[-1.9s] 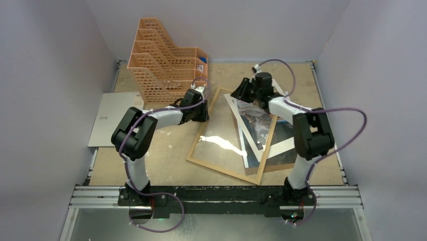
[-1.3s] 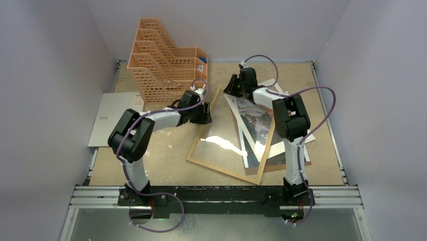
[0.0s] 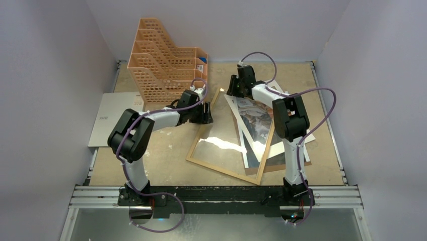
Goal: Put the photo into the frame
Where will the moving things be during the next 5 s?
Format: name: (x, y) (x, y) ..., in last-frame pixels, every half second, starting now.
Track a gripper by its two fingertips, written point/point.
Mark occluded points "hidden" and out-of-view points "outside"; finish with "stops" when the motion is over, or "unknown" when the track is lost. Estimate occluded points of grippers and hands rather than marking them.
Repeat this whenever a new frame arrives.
robot's left gripper: (202, 121)/(212, 121) (202, 121)/(212, 121) (202, 121)/(212, 121) (202, 121)/(212, 121) (203, 121)/(209, 121) (204, 121)/(207, 121) (204, 121)/(207, 121) (204, 121)/(207, 121) (204, 121)/(207, 121) (200, 122)/(208, 121) (179, 141)/(194, 139)
robot's right gripper: (228, 93)/(234, 94) (228, 96)/(233, 96) (234, 90)/(241, 91) (237, 91)/(244, 92) (236, 94)/(242, 95) (237, 95)/(243, 95) (240, 97)/(246, 98) (239, 98)/(246, 99) (239, 97)/(246, 98) (251, 93)/(258, 95) (254, 93)/(263, 95)

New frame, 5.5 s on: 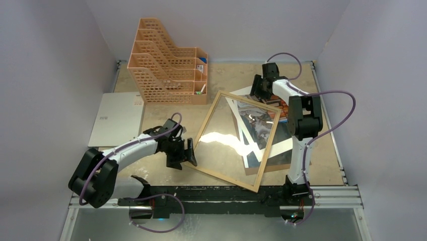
wooden picture frame with clear pane: (236, 138) (233, 134) (227, 135) (219, 137) (212, 138) (211, 138) (212, 138) stops
robot's left gripper: (182, 168)/(196, 164) (186, 157)/(199, 150) (175, 144)/(187, 135) (165, 126)/(176, 118) (160, 126)/(173, 119) (162, 134)/(176, 126) (165, 140)/(177, 132) (166, 140)/(178, 132) (167, 139)/(179, 131) (165, 139)/(178, 131) (165, 136)/(173, 131)
robot's right gripper: (252, 95)/(261, 97) (251, 96)/(259, 98) (253, 107)/(261, 110) (247, 119)/(255, 120) (245, 124)/(254, 126) (247, 125)/(257, 127) (248, 128)/(255, 129) (247, 128)/(253, 129) (242, 130)/(249, 131) (245, 125)/(254, 126) (249, 123)/(258, 124)

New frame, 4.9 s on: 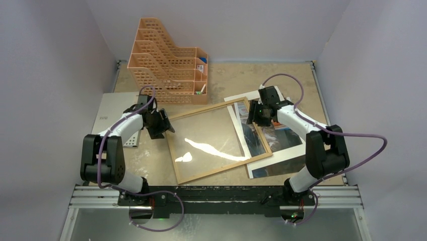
robot's left gripper: (164, 136)/(174, 131) (169, 136)/(172, 134) (168, 137)/(173, 134) (171, 136)/(176, 133) (175, 137)/(179, 134) (167, 133)/(174, 128) (160, 134)/(170, 128) (160, 137)/(170, 130) (160, 129)/(170, 123) (161, 114)/(172, 110) (165, 111)/(175, 109)
robot's right gripper: (248, 122)/(258, 124) (252, 121)/(262, 123) (252, 123)/(263, 125) (249, 122)/(260, 125) (245, 120)/(256, 123) (248, 119)/(259, 122) (248, 114)/(254, 116) (242, 117)/(247, 119) (242, 110)/(248, 111) (234, 113)/(240, 114) (246, 101)/(254, 104)

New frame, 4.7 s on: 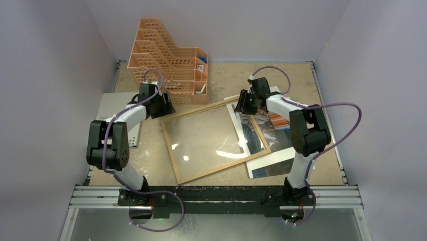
robot's left gripper: (164, 114)/(174, 111) (167, 111)/(177, 108) (168, 114)/(179, 112) (168, 114)/(179, 112) (169, 116)/(179, 114) (169, 116)/(179, 115) (165, 114)/(176, 112) (160, 122)/(172, 118) (158, 125)/(169, 121) stops
robot's right gripper: (235, 111)/(242, 112) (260, 106)/(272, 112) (257, 137)/(272, 147) (255, 141)/(270, 150) (256, 117)/(269, 126) (264, 104)/(276, 113) (282, 103)/(295, 109) (284, 106)/(298, 107) (289, 105)/(301, 104) stops

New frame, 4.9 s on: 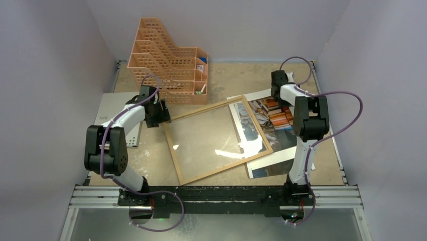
wooden picture frame with clear pane: (215, 137) (215, 137) (215, 137) (214, 136) (214, 135) (213, 135) (213, 134) (214, 134) (219, 136) (227, 141) (232, 147)
white mat border: (266, 125) (266, 125) (266, 125) (266, 123) (265, 119) (264, 115) (264, 111) (268, 104) (280, 95) (295, 84) (310, 42)
photo print of a cat and books: (272, 135) (272, 135) (272, 135) (272, 135) (272, 132) (272, 128) (273, 125) stops
brown backing board: (269, 134) (269, 134) (269, 134) (269, 134) (269, 132) (268, 128) (268, 124) stops
robot's left gripper: (159, 125)/(170, 121) (159, 123)/(171, 119) (159, 124)/(171, 120) (159, 124)/(170, 120) (159, 122)/(170, 118) (161, 121)/(172, 116) (161, 120)/(172, 116) (162, 120)/(173, 115) (161, 116)/(172, 112) (161, 115)/(172, 110) (166, 119)/(176, 115)
robot's right gripper: (289, 106)/(300, 104) (290, 102)/(302, 110) (303, 138)/(310, 155) (301, 136)/(306, 151) (302, 117)/(308, 129) (302, 120)/(305, 127) (295, 115)/(299, 122) (293, 113)/(293, 113) (312, 90)/(312, 90) (330, 60)/(330, 60) (346, 36)/(346, 36)

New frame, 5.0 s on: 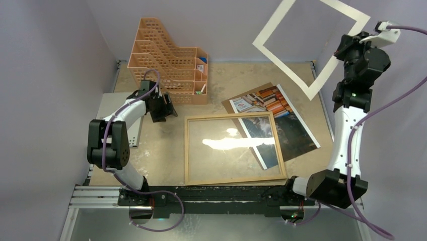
wooden picture frame with clear pane: (233, 147) (233, 147) (233, 147) (230, 145) (225, 140) stops
white mat border: (311, 39) (305, 62) (255, 74) (248, 84) (241, 100) (230, 120) (226, 133) (224, 137) stops
robot's left gripper: (166, 120)/(177, 115) (175, 124)/(183, 120) (184, 125)/(190, 123) (183, 123)/(186, 122) (173, 120)/(179, 118) (155, 115)/(168, 110) (154, 116)/(166, 110) (159, 117)/(172, 111) (163, 119)/(175, 113) stops
robot's right gripper: (346, 35)/(346, 35) (314, 40)/(314, 40) (270, 53)/(270, 53) (268, 59)/(268, 59) (252, 73)/(252, 73) (248, 93)/(248, 93) (251, 116)/(251, 116) (249, 113)/(249, 113) (247, 115)/(250, 117) (249, 116)/(259, 119) (258, 110)/(264, 112)

